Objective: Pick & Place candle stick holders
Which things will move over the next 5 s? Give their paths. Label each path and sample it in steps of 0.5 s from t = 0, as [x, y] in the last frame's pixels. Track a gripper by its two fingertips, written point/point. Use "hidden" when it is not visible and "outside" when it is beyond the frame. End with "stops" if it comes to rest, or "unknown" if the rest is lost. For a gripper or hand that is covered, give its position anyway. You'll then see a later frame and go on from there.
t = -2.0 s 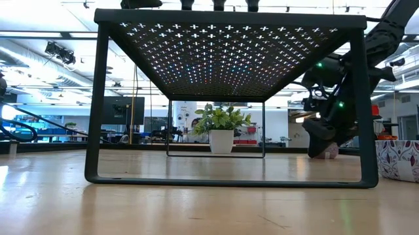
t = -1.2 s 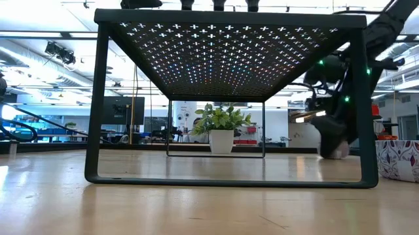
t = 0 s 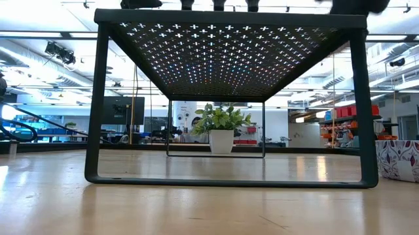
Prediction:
left gripper: outside outside [123, 9]/[123, 0] outside [166, 6]/[166, 0] [183, 5]/[183, 0] [198, 4]/[197, 0] [202, 5]/[201, 0] [203, 4]/[202, 0] [205, 3]/[204, 0] outside
right gripper: [340, 40]/[346, 38] [347, 20]/[353, 18] [329, 5]/[334, 4] [317, 2]/[321, 1] outside outside outside outside outside outside outside

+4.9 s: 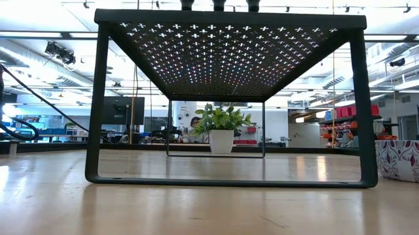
left gripper: outside outside outside outside outside outside outside outside [208, 11]/[207, 0] [183, 11]/[183, 0] [158, 7]/[160, 0]

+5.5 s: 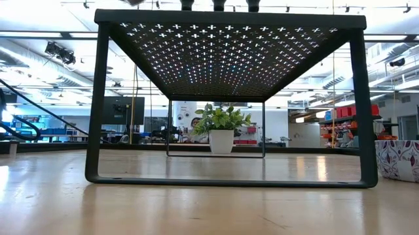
pink patterned candle holder: [133, 0] [104, 1] [85, 2] [73, 15] [76, 8] [106, 1] [133, 0] [147, 0] [161, 0] [168, 1] [170, 3]
left gripper: [134, 3]/[137, 0] [95, 9]/[105, 0] [80, 9]/[85, 0] [69, 28]/[81, 9] [79, 33]/[78, 1] [99, 46]/[104, 0] [128, 55]/[134, 0] [141, 50]/[146, 0] [155, 45]/[159, 0] [160, 41]/[164, 0] [160, 39]/[164, 0]

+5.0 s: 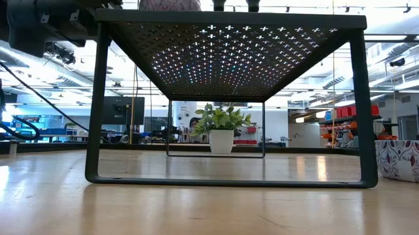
white floral candle holder: [402, 161] [402, 161] [402, 161] [402, 161] [400, 161] [399, 160] [398, 141] [379, 82] [332, 0] [295, 0] [261, 2]
left gripper: [160, 39]/[164, 0] [154, 32]/[155, 0] [147, 24]/[147, 0] stops
right gripper: outside outside [418, 132]/[414, 129] [418, 138]/[398, 135] [414, 152]/[391, 149] [407, 162]/[392, 158] [401, 142]/[390, 139] [381, 82]/[368, 81] [331, 0]/[318, 7] [295, 0]/[279, 12] [263, 0]/[252, 3]

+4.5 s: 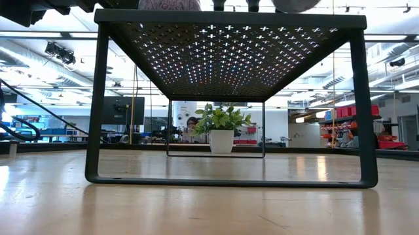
white floral candle holder: [295, 0] [261, 2] [243, 1] [238, 2] [233, 3] stops
right gripper: [295, 0]/[279, 12] [263, 0]/[252, 3] [245, 0]/[236, 0] [239, 0]/[232, 1] [233, 0]/[229, 2] [229, 2]/[228, 1] [229, 2]/[230, 0] [227, 3]/[230, 0] outside [282, 14]/[282, 0] [380, 11]/[362, 15]

